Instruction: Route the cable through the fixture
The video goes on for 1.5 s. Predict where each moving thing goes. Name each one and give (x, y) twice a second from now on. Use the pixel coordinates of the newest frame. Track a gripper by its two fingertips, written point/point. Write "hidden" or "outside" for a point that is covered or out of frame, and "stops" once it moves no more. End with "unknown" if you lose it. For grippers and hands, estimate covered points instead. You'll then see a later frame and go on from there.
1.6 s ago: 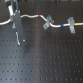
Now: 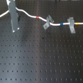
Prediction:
robot gripper: (11, 12)/(11, 10) (11, 15)/(11, 12) (11, 16)/(11, 14) (11, 18)/(11, 16)

